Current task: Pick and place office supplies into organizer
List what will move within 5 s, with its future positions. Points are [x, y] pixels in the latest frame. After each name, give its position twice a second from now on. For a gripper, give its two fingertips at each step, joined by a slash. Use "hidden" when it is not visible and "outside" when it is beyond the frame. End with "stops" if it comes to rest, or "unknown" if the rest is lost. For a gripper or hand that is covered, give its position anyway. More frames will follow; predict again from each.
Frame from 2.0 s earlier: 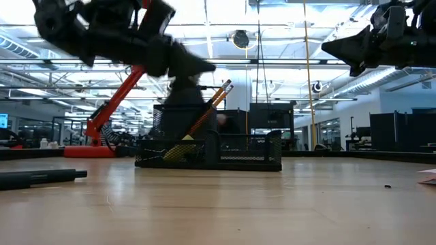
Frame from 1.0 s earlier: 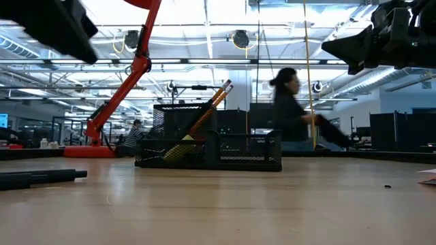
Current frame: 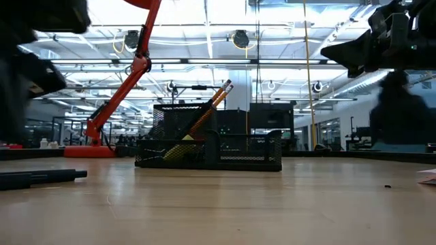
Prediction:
slim black pen: [42, 176] [42, 176] [42, 176] [42, 176] [42, 176] [42, 176] [43, 176] [45, 176] [56, 165] [105, 107] [155, 48]
robot's left gripper: [14, 141]/[12, 141] [68, 150]/[62, 149] [91, 151]/[83, 144] [102, 140]/[91, 134] [98, 159]/[91, 158] [60, 185]/[45, 191] [32, 191]/[8, 201] [41, 205]/[15, 223] [49, 208]/[40, 214] [117, 164]/[112, 167] [203, 21]/[201, 18]

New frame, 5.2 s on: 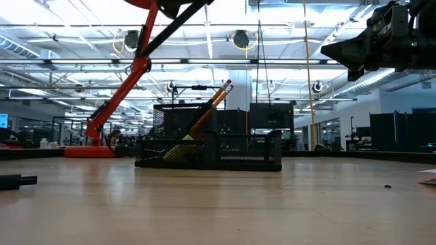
slim black pen: [174, 25] [191, 28] [203, 35] [196, 63] [199, 103] [197, 123] [194, 128] stops
black mesh organizer: [208, 142] [208, 142] [208, 142] [208, 142] [209, 142] [210, 142] [211, 142] [211, 142] [211, 142] [211, 142] [218, 140]
robot's left gripper: outside outside [225, 12]/[224, 11] [213, 42]/[212, 41] [222, 89]/[222, 89] [223, 102]/[222, 102] [223, 94]/[221, 92] [201, 84]/[201, 84] [184, 112]/[184, 111] [180, 116]/[180, 116] [176, 138]/[176, 138]

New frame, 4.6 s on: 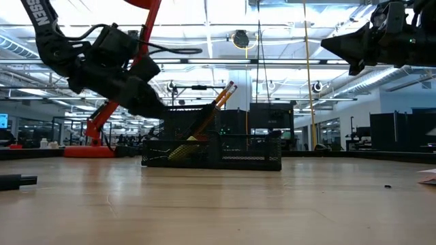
black mesh organizer: [211, 142] [219, 140] stops
robot's left gripper: [180, 120]/[180, 120] [176, 138]/[176, 138] [175, 102]/[175, 102] [105, 71]/[105, 71] outside outside [10, 153]/outside outside [10, 167]/outside outside [7, 214]/outside
robot's right gripper: [324, 54]/[324, 54] [324, 55]/[324, 55] [324, 57]/[324, 57] [323, 64]/[323, 64] [324, 59]/[324, 60] stops

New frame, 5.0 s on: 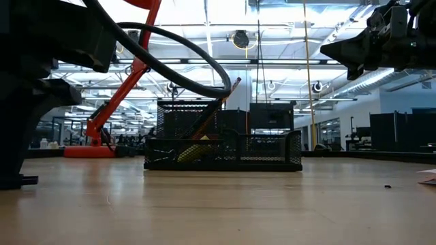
thick black marker: [16, 182] [34, 180] hidden hidden hidden [386, 186] stops
robot's left gripper: [7, 214]/outside [53, 203]/[43, 207] outside [219, 3]/[218, 3] [206, 38]/[206, 38] [181, 68]/[181, 68] [44, 112]/[44, 112] outside outside outside outside

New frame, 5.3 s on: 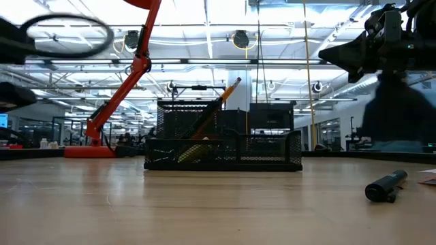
slim black pen: [193, 128] [193, 128] [193, 128] [193, 128] [193, 128] [193, 128] [193, 128] [193, 128] [184, 125] [177, 123] [193, 129]
red-handled scissors: hidden [60, 102] [163, 25] [197, 48] [214, 77] [207, 95] [204, 102] [212, 80] [300, 91] [416, 167] [419, 169]
yellow pencil: [208, 119] [208, 119] [208, 119] [208, 119] [208, 119] [208, 119] [208, 118] [208, 117] [189, 112] [161, 102] [161, 102]
robot's left gripper: outside [112, 85]/[111, 86] [195, 3]/[195, 4] [219, 19]/[219, 19] [244, 52]/[243, 52] [232, 64]/[232, 65] [229, 72]/[228, 76] [226, 47]/[224, 63] outside [173, 35]/[173, 36] [86, 93]/[86, 93]

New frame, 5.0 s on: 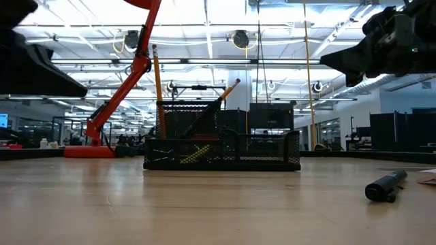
robot's left gripper: [86, 93]/[86, 93] [68, 129]/[67, 129] [43, 142]/[42, 142] [43, 142]/[42, 142] [43, 142]/[42, 142] [43, 142]/[43, 142] [44, 141]/[43, 141] [48, 120]/[47, 120] [49, 115]/[48, 115] stops
robot's right gripper: [323, 69]/[323, 69] [323, 66]/[323, 66] [323, 65]/[323, 65] [323, 63]/[323, 63] [322, 65]/[322, 65] [323, 72]/[323, 73] [322, 71]/[321, 73] [412, 94]/[400, 102] outside outside outside

